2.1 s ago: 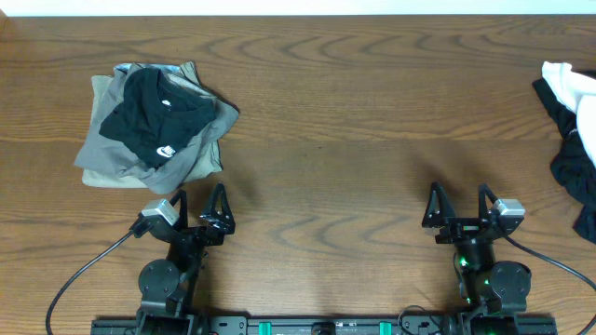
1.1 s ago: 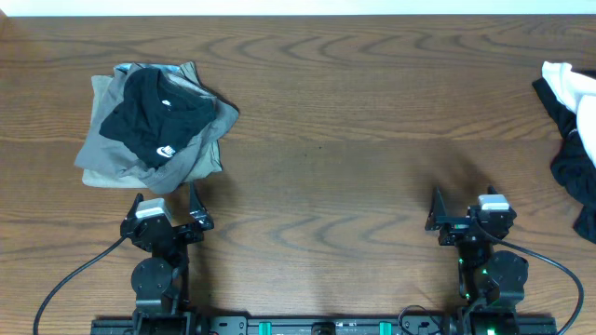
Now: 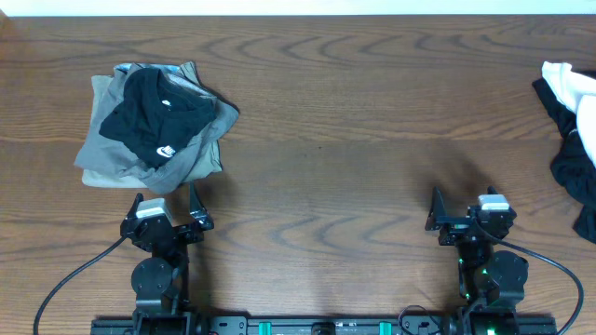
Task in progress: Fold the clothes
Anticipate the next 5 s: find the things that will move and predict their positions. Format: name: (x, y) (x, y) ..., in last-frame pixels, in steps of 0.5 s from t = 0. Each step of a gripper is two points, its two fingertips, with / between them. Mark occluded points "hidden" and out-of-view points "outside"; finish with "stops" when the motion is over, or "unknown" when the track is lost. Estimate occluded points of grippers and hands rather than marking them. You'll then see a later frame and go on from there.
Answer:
robot's left gripper: (142, 195)/(191, 185) (136, 196)/(186, 185) (154, 190)/(202, 185) (162, 181)/(212, 182) (159, 137)/(210, 132) (171, 149)/(219, 142) (184, 148)/(230, 143) stops
robot's right gripper: (436, 187)/(486, 188) (436, 187)/(487, 187) (431, 182)/(476, 181) (424, 177)/(465, 175) (410, 130)/(449, 137) (397, 117)/(434, 123) (413, 120)/(434, 123) (414, 118)/(450, 124) (477, 86)/(521, 103) (547, 99)/(588, 126) (576, 113)/outside

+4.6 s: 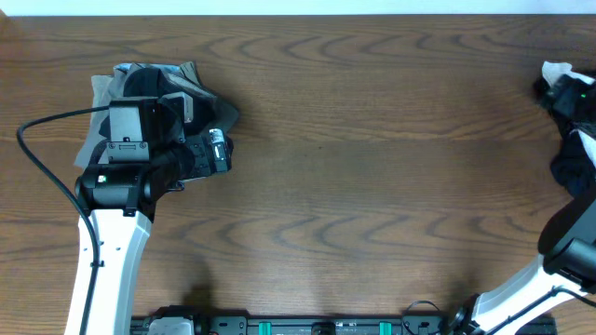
white t-shirt: (583, 104) (583, 104) (583, 104) (572, 99) (553, 91) (495, 97) (377, 125) (353, 132) (352, 133) (352, 128) (394, 128)
robot's left gripper: (186, 148)/(231, 143) (186, 148)/(231, 143) (186, 148)/(232, 143) (187, 149)/(232, 143) (186, 146)/(231, 139) (166, 126)/(219, 125) (176, 141)/(224, 139) (219, 145)/(264, 151) stops
robot's right gripper: (559, 102)/outside (573, 113)/outside (584, 108)/outside (588, 128)/(591, 132) outside (455, 29)/(455, 29) (389, 47)/(411, 41) (394, 116)/(423, 114) (342, 170)/(362, 167) (359, 125)/(359, 125) (414, 61)/(414, 61)

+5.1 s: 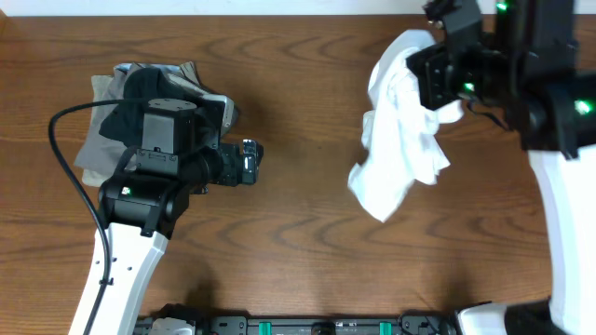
white t-shirt: (402, 128) (370, 115) (364, 120) (372, 132) (374, 135) (377, 132) (380, 127) (384, 123) (396, 126) (406, 120) (408, 123)
robot's left gripper: (217, 142)/(263, 150) (217, 142)/(262, 150) (217, 142)/(262, 150) (217, 142)/(263, 150) (217, 146)/(262, 153) (216, 149)/(262, 156) (207, 139)/(256, 150) (200, 137)/(250, 147) (213, 138)/(260, 147) (274, 128)/(314, 144) (312, 127)/(349, 149)
robot's right gripper: (407, 62)/(408, 62) (359, 47)/(359, 47) (431, 53)/(433, 52) (445, 72)/(467, 71) (322, 128)/(341, 123) (297, 161)/(316, 146) (307, 167)/(307, 166) (384, 58)/(384, 58) (447, 55)/(447, 55) (448, 35)/(448, 35) (457, 24)/(457, 24)

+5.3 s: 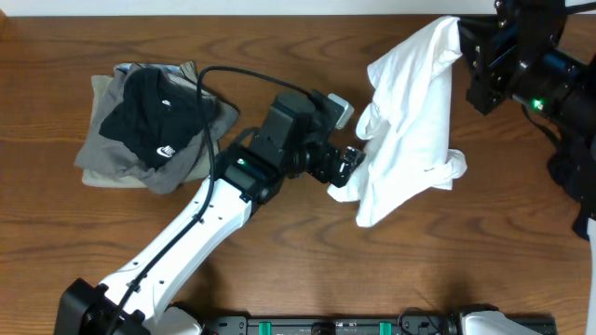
white t-shirt: (408, 128) (398, 130) (398, 135) (399, 137) (400, 141) (402, 148) (369, 173) (343, 168) (324, 154) (293, 140) (294, 142)
robot's left gripper: (329, 131)/(366, 157) (348, 122)/(376, 146) (353, 124)/(373, 142) (346, 115)/(369, 136) (346, 120)/(364, 136) (353, 131)/(353, 132) (315, 116)/(316, 116) (301, 107)/(302, 108) (262, 59)/(263, 60) (250, 33)/(252, 34) (252, 39)/(253, 39)
robot's right gripper: (446, 24)/(446, 24) (437, 32)/(437, 32) (449, 42)/(449, 42) (449, 44)/(449, 44) (449, 50)/(449, 50) (463, 59)/(463, 59) (458, 59)/(460, 57) (391, 100)/(401, 95) (313, 117)/(321, 110) (310, 111)/(319, 104) (286, 124)/(295, 104)

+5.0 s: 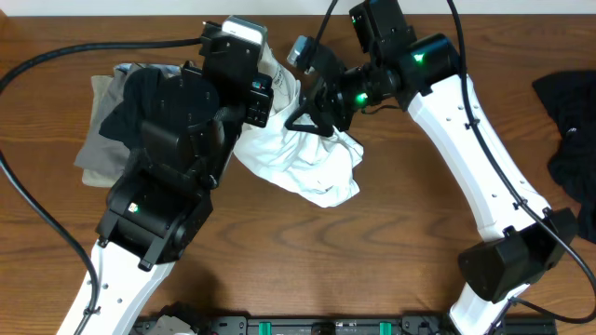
white t-shirt: (294, 142) (294, 141) (298, 132) (287, 137) (278, 129) (264, 125) (256, 123) (247, 119) (235, 117) (230, 116) (228, 115)
robot's left gripper: (252, 39)/(253, 39) (251, 39)/(252, 40) (246, 39)/(248, 39) (245, 33)/(246, 33) (221, 7)/(223, 7) outside outside outside outside outside outside
robot's right gripper: (286, 124)/(295, 104) (295, 103)/(295, 103) (378, 66)/(380, 65) (355, 84)/(368, 73) (281, 148)/(293, 127) (254, 139)/(270, 116) (244, 135)/(261, 112) (237, 125)/(255, 103) (221, 120)/(238, 99) (199, 130)/(216, 107) (221, 101)/(227, 97)

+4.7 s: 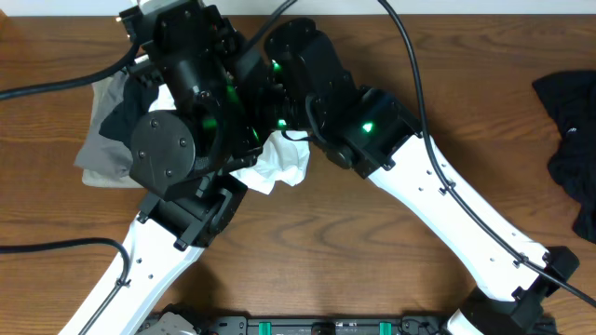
white t-shirt: (228, 115) (228, 115) (227, 115) (217, 112) (211, 109) (210, 109) (210, 109) (210, 109) (252, 94) (288, 100) (324, 114)
robot's left gripper: outside outside outside outside outside outside outside outside outside (231, 22)/(232, 22) (279, 62)/(281, 62)
robot's right gripper: (201, 118)/(219, 98) (241, 91)/(242, 90) (277, 70)/(284, 66) (235, 137)/(252, 117) (206, 138)/(223, 115) (205, 116)/(226, 96) (189, 122)/(207, 106) (229, 99)/(229, 99) (300, 50)/(300, 50) (393, 25)/(393, 25) (443, 54)/(443, 54)

